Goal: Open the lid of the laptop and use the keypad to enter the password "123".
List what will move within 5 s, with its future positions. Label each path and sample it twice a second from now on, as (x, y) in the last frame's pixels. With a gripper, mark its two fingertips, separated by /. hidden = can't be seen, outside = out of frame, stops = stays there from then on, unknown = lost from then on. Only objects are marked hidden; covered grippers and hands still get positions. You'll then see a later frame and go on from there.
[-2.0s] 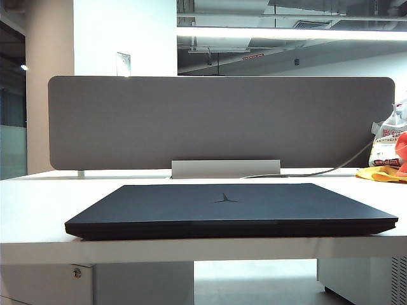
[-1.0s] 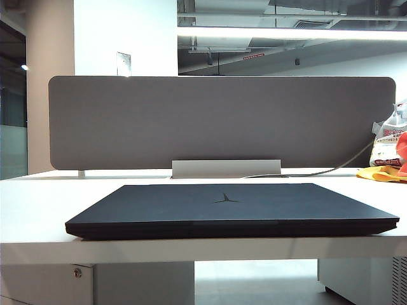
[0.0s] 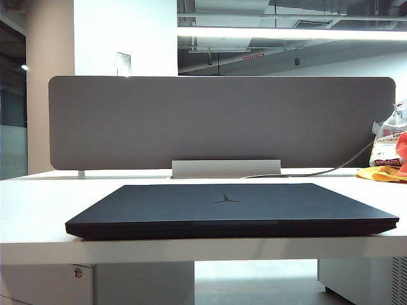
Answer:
robot's right gripper: outside outside (402, 38)/(402, 38) (321, 75)/(321, 75) (240, 119)/(271, 150) (219, 139)/(247, 180) (209, 141)/(235, 186) (222, 148)/(245, 191) (212, 179)/(232, 224) (233, 191)/(250, 228) (223, 213)/(228, 223)

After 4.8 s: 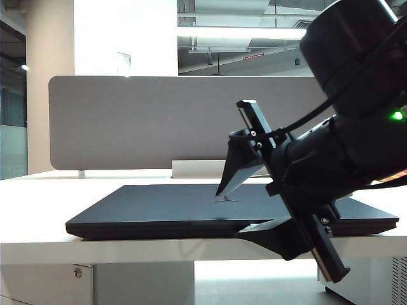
black laptop: (229, 212) (228, 211) (224, 177) (223, 147) (223, 147) (223, 147) (223, 147) (223, 147) (223, 151) (223, 156) (223, 158)
robot's right gripper: (221, 196)/(236, 231) (215, 192)/(217, 197) (211, 109)/(212, 111) (231, 56)/(231, 57) (186, 86)/(186, 86) (241, 78)/(241, 78) (262, 92)/(262, 92) (258, 87)/(258, 87) (252, 85)/(252, 85) (251, 88)/(251, 88) (246, 96)/(246, 96)

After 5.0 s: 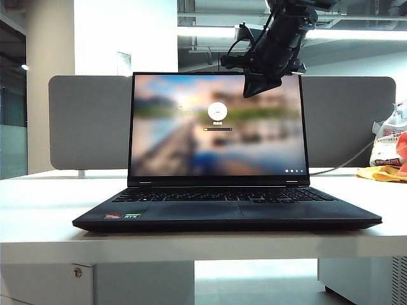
robot's right gripper: (246, 96)/(246, 96) (252, 88)/(252, 88) (272, 137)/(272, 137) (283, 165)/(283, 165) (294, 194)/(294, 194) (294, 182)/(294, 182) (303, 186)/(303, 186) (302, 198)/(302, 198) (307, 187)/(307, 187) (315, 191)/(315, 191) (314, 197)/(314, 197)

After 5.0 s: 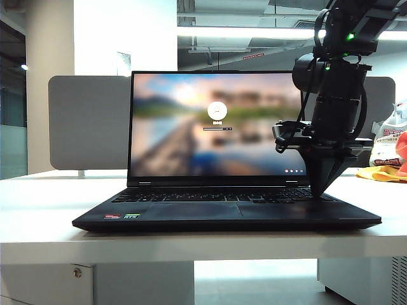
robot's right gripper: (314, 197)/(314, 197) (314, 197)/(314, 197) (297, 144)/(298, 144) (326, 90)/(326, 90) outside outside outside stops

